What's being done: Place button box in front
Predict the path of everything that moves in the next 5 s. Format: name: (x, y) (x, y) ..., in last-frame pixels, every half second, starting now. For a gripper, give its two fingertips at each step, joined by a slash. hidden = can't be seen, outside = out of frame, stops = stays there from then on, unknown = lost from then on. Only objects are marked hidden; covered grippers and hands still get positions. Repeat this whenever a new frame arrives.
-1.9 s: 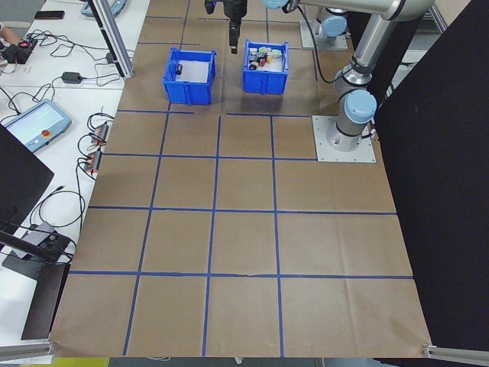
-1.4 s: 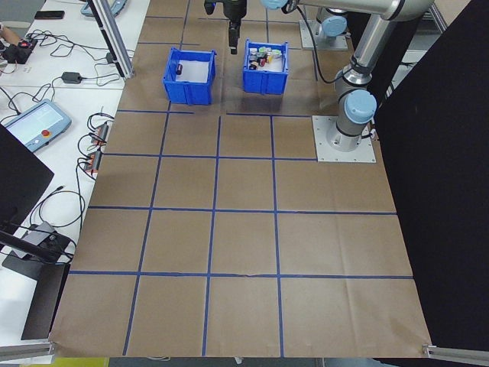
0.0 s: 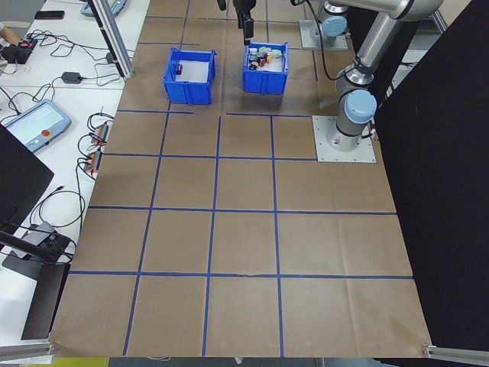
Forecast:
blue bin with colored buttons: (265, 68) (265, 68) (265, 68) (265, 68) (265, 68) (265, 68) (265, 69) (265, 69) (264, 68) (258, 69) (230, 72)
blue bin with dark cylinder: (189, 76) (189, 76) (189, 76) (189, 76) (189, 76) (189, 76) (189, 76) (186, 63) (180, 42) (178, 23) (190, 12)
right gripper: (247, 45)/(248, 37) (277, 43)/(262, 34) (297, 47)/(275, 41) (303, 52)/(281, 50) (301, 55)/(279, 54) (299, 57)/(278, 58) (298, 60)/(278, 60) (294, 60)/(279, 61) (290, 59)/(280, 60) (281, 59)/(277, 59) (254, 63)/(250, 62)
left gripper: outside outside (198, 19)/(217, 26) (199, 31)/(218, 37) (201, 53)/(221, 57) (203, 74)/(223, 76) (205, 72)/(216, 71) (203, 56)/(210, 54) (198, 32)/(204, 31) (194, 11)/(199, 11) outside

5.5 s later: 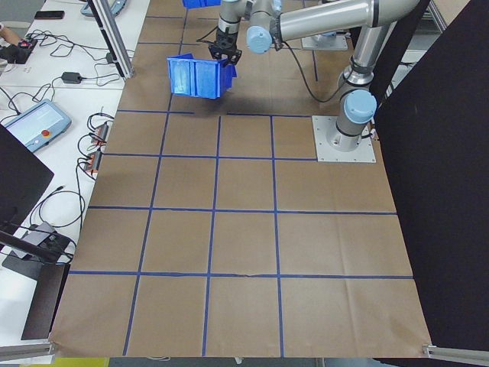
blue bin with colored buttons: (201, 76) (170, 65) (159, 56) (156, 52) (172, 59) (175, 62) (180, 66) (186, 70) stops
blue bin with dark cylinder: (202, 1) (231, 0) (233, 0) (233, 1) (238, 2) (240, 2) (247, 6) (255, 11) (257, 21) (258, 31) (257, 41)
right gripper: (225, 66)/(222, 64) (192, 55)/(189, 52) (177, 43)/(174, 41) (168, 35)/(165, 33) (174, 40)/(169, 36) (182, 44)/(171, 40) (191, 48)/(176, 42) (200, 53)/(183, 43) (204, 54)/(194, 44) (210, 54)/(206, 45) (224, 55)/(221, 46)
left gripper: outside outside outside outside outside outside outside outside outside (276, 19)/(280, 19) (275, 31)/(280, 32)

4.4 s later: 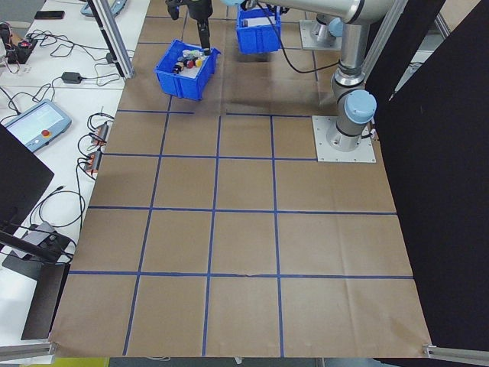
blue bin with dark cylinder: (258, 29) (257, 40) (257, 50) (256, 61) stops
right gripper: (207, 54)/(203, 44) (221, 55)/(218, 46) (236, 56)/(233, 47) (250, 57)/(249, 48) (246, 59)/(246, 50) (242, 60)/(242, 51) (239, 62)/(240, 53) stops
left gripper: (277, 17)/(280, 17) (275, 29)/(280, 29) (274, 42)/(279, 42) (272, 54)/(279, 55) (266, 44)/(275, 46) (259, 32)/(272, 37) (256, 27)/(270, 32) outside outside outside outside

